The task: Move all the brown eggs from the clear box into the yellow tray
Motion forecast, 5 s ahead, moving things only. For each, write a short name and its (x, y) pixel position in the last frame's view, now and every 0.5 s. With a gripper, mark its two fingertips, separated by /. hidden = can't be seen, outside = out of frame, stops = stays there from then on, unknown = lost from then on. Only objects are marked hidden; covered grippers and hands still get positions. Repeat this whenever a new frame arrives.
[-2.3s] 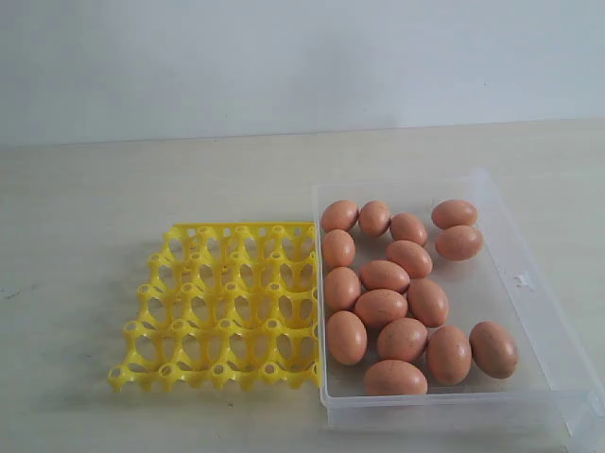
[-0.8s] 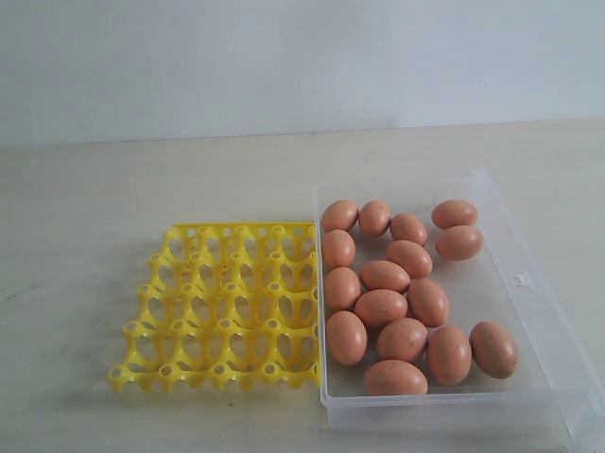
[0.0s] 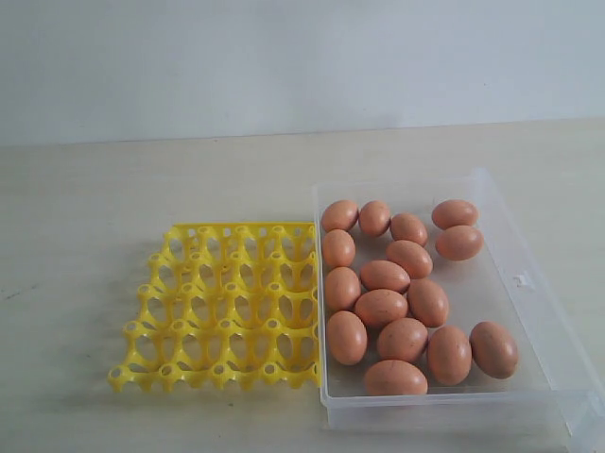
brown egg: (427, 302) (427, 302) (427, 302) (427, 302) (427, 302) (428, 303) (428, 301) (426, 283) hidden hidden hidden
robot's right gripper: outside (559, 174)/outside (470, 226)/(477, 223) (393, 274)/(422, 267) (408, 277)/(452, 265) (400, 291)/(444, 279) (399, 306)/(441, 293) (397, 292)/(434, 280) (279, 149)/(322, 134) (144, 178)/(187, 164) (144, 224)/(182, 208)

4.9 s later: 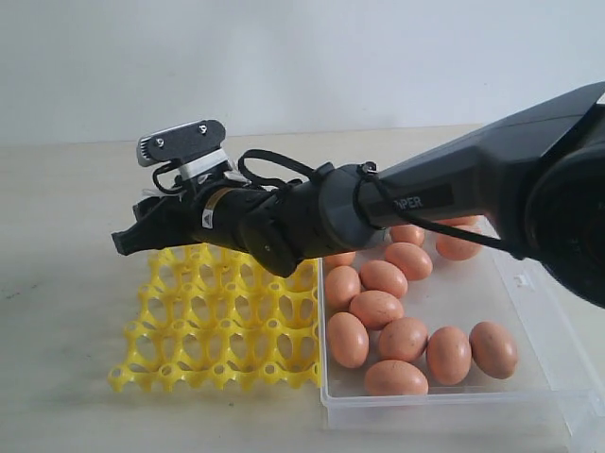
brown egg: (493, 349) (493, 349) (493, 349) (493, 349) (493, 349) (493, 349) (492, 349) (486, 350) (487, 340) (400, 221) hidden
brown egg: (449, 355) (449, 355) (449, 355) (449, 355) (449, 355) (449, 355) (448, 357) (441, 365) stops
robot's right gripper: (140, 214)/(178, 199) (153, 229)/(190, 213) (153, 229)/(190, 213) (151, 231)/(192, 213) (136, 175)/(182, 158) (295, 239)/(297, 237) (451, 301)/(486, 288) (460, 344)/(505, 331) (454, 356)/(495, 344) (390, 199)/(431, 186) (222, 175)/(262, 161)

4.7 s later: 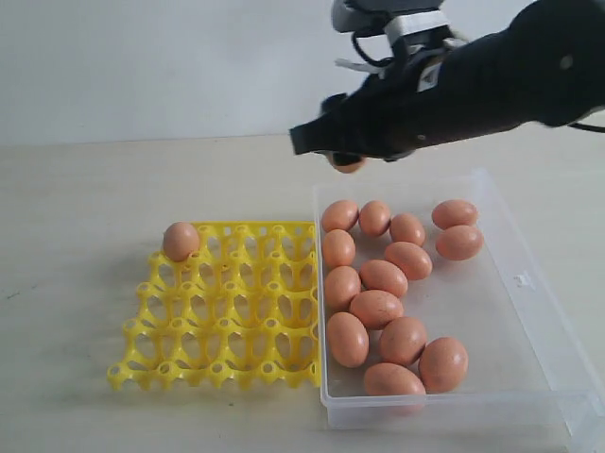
brown egg: (346, 154) hidden hidden hidden hidden (221, 241) stops
brown egg: (408, 260) (408, 260) (408, 260) (408, 260) (408, 260) (408, 260) (408, 260) (408, 260) (407, 265) (399, 247) (372, 165)
brown egg: (384, 278) (384, 278) (384, 278) (384, 278) (384, 278) (384, 278) (384, 278) (384, 278) (387, 289) (389, 294) (389, 279)
brown egg: (376, 310) (376, 310) (376, 310) (376, 310) (376, 310) (376, 310) (376, 310) (376, 310) (381, 320) (382, 323) (387, 310)
brown egg: (403, 341) (403, 341) (403, 341) (403, 341) (403, 341) (403, 341) (403, 341) (403, 341) (415, 353) (421, 358) (413, 347)
brown egg: (442, 365) (442, 365) (442, 365) (442, 365) (442, 365) (442, 365) (442, 365) (442, 365) (463, 375) (489, 384) (483, 376)
robot's right gripper: (304, 140)/(347, 129) (197, 196)/(235, 180) (189, 223)/(224, 207) (190, 225)/(225, 209) (186, 212)/(228, 193) (347, 206)/(348, 206) (396, 262)/(434, 255) (373, 220)/(408, 203) (379, 256)/(411, 238) (378, 281)/(407, 262) (313, 135)/(354, 123)

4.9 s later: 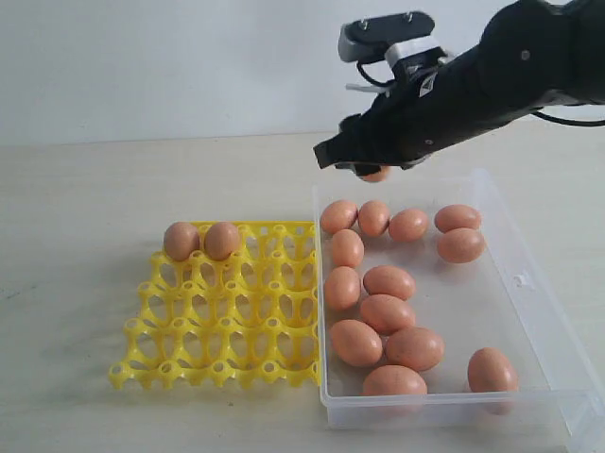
brown egg: (372, 165) hidden hidden hidden hidden hidden (257, 237) stops
brown egg: (389, 283) (393, 264) (396, 258) (396, 258) (395, 260) stops
brown egg: (388, 314) (386, 295) stops
brown egg: (414, 349) (408, 337) (396, 338) (391, 338) stops
brown egg: (493, 378) (446, 365) (444, 364) (441, 361) (438, 357) stops
robot's right gripper: (331, 154)/(370, 142) (236, 177)/(276, 166) (215, 218)/(252, 206) (217, 228)/(253, 214) (221, 234)/(257, 220) (232, 224)/(267, 212) (229, 224)/(269, 211) (240, 198)/(267, 189) (383, 236)/(384, 235) (416, 292)/(454, 288) (377, 236)/(412, 221)

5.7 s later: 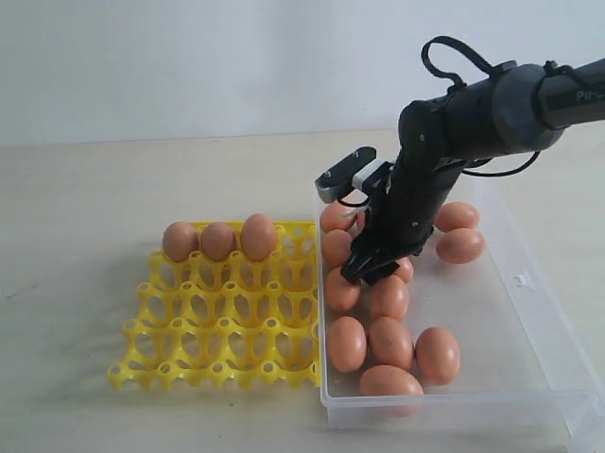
brown egg: (392, 268) (388, 256) hidden hidden hidden hidden (296, 241) stops
brown egg: (461, 245) (461, 245) (461, 245) (461, 245) (461, 245) (461, 245) (461, 245) (461, 245) (461, 245) (451, 245) (442, 255)
brown egg: (389, 298) (395, 304) (400, 302) stops
robot's right gripper: (365, 281)/(390, 257) (353, 236)/(381, 214) (255, 190)/(291, 177) (250, 202)/(284, 191) (261, 212)/(295, 200) (261, 216)/(295, 205) (258, 219)/(298, 205) (386, 181)/(387, 181) (454, 238)/(463, 227) (455, 260)/(473, 227) (436, 272)/(450, 238)

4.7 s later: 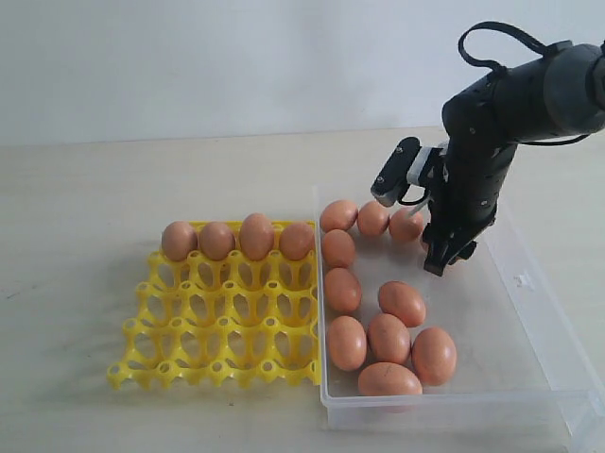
brown egg: (446, 244) (437, 260) (419, 266) (406, 265) hidden hidden (165, 256) (168, 264) (170, 269) stops
brown egg: hidden hidden (458, 225) (461, 234) (464, 248) (468, 261) (472, 281) (475, 299) (477, 317) (481, 345) (477, 351)
robot's right gripper: (444, 259)/(460, 226) (426, 276)/(441, 242) (388, 285)/(410, 259) (300, 166)/(336, 150) (166, 178)/(207, 164) (132, 220)/(172, 206) (125, 245)/(165, 228) (126, 254)/(169, 234) (117, 227)/(161, 207) (330, 209)/(331, 209) (436, 269)/(462, 250)

